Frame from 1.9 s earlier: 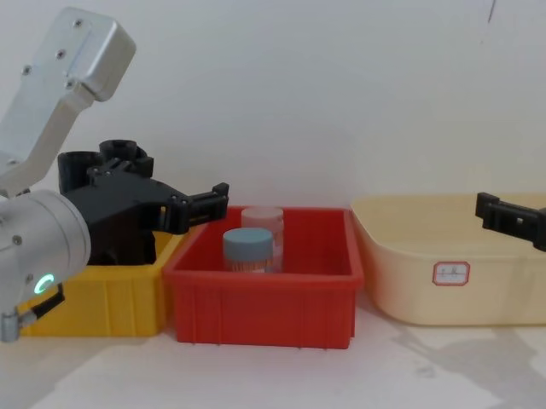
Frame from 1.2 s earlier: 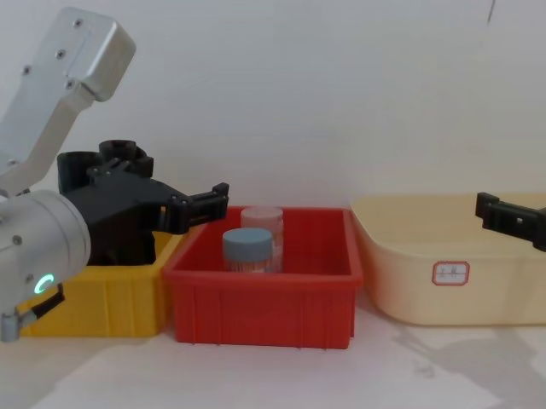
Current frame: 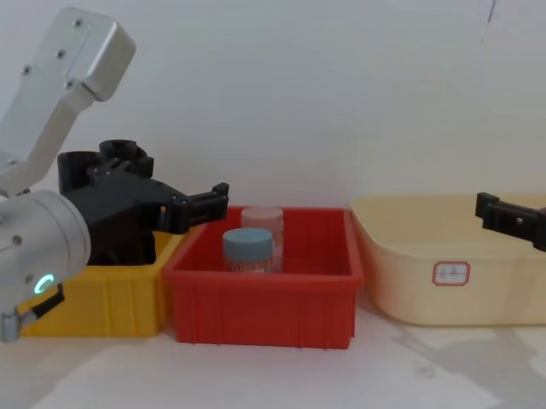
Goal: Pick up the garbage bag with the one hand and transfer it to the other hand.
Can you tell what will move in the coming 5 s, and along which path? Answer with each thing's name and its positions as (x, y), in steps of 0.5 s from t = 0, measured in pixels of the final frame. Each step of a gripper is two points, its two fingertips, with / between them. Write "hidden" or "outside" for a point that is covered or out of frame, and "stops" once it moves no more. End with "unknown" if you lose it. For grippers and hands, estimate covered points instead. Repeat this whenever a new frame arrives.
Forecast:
black garbage bag roll: (88, 233) (88, 233) (88, 233) (88, 233) (88, 233) (88, 233) (90, 223) (93, 210) (108, 147) (138, 65) (181, 63)
robot's left gripper: (157, 163)/(228, 191) (131, 168)/(203, 194) (57, 186)/(131, 207) (22, 185)/(95, 202) (38, 172)/(107, 188) (56, 168)/(120, 185) (75, 170)/(112, 179) (81, 167)/(110, 175) (99, 80)/(122, 86) outside outside

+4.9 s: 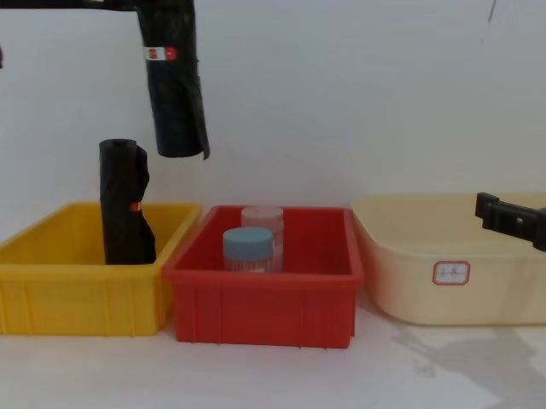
black garbage bag roll: (172, 61) (218, 68) (264, 75) (291, 81) (315, 86) (335, 88) (338, 88) (340, 89) (343, 91) (349, 92) (354, 92)
robot's left gripper: outside outside (263, 5)/(282, 8) (286, 12)/(307, 13) (310, 15)/(330, 16) (335, 16)/(356, 17) (344, 19)/(366, 18) (348, 19)/(369, 18) (351, 22)/(372, 21) stops
robot's right gripper: (477, 194)/outside (465, 173)/(541, 164) (426, 160)/(496, 147) (379, 158)/(448, 142) (349, 155)/(417, 141) (325, 135)/(393, 124) (296, 123)/(364, 114) (278, 121)/(345, 114) (291, 126)/(355, 119) (310, 126)/(348, 122) (313, 127)/(348, 123)

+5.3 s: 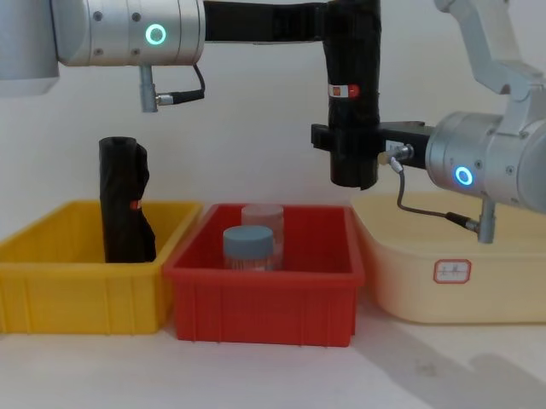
black garbage bag roll: (354, 92) (369, 95) (417, 89) (479, 103) (514, 161) (531, 221) (537, 222) stops
robot's left gripper: (351, 25)/(372, 23) (343, 25)/(384, 22) (335, 26)/(391, 21) (308, 30)/(365, 27) (249, 46)/(308, 44) (213, 55)/(274, 55) (202, 58)/(264, 57) (199, 59)/(261, 58) stops
robot's right gripper: (314, 127)/(349, 123) (329, 127)/(365, 123) (381, 119)/(417, 115) (445, 131)/(482, 126) (480, 157)/(517, 150) (479, 168)/(541, 156) (480, 168)/outside (486, 121)/outside (483, 47)/outside (442, 50)/(513, 33) (369, 102)/(435, 85)

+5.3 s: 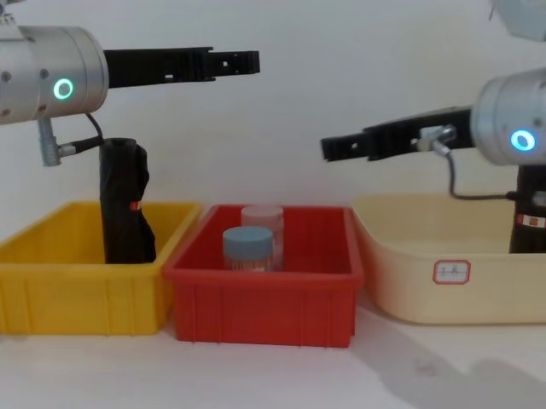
blue-lidded toothpick jar: (248, 268) (248, 268) (248, 268) (248, 268) (248, 268) (248, 268) (247, 266) (245, 264) (253, 232) (314, 182) (389, 153)
robot's right gripper: (323, 142)/(387, 123) (267, 179)/(331, 155) (237, 210)/(300, 182) (219, 232)/(281, 201) (214, 245)/(273, 214) (210, 253)/(268, 222) (207, 257)/(265, 227) (217, 245)/(256, 227) (223, 212)/(264, 198) (278, 153)/(320, 145) (374, 114)/(417, 112)

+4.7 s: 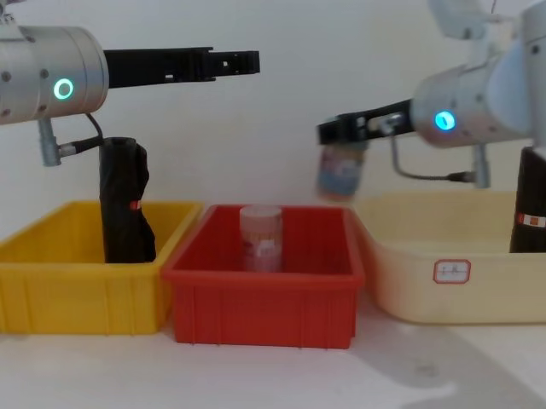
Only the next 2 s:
blue-lidded toothpick jar: (343, 160) (419, 148) (417, 242) hidden hidden
robot's right gripper: (317, 132)/(359, 126) (401, 117)/(444, 116) (418, 124)/(479, 124) (422, 102)/(490, 101) (409, 89)/(480, 80)

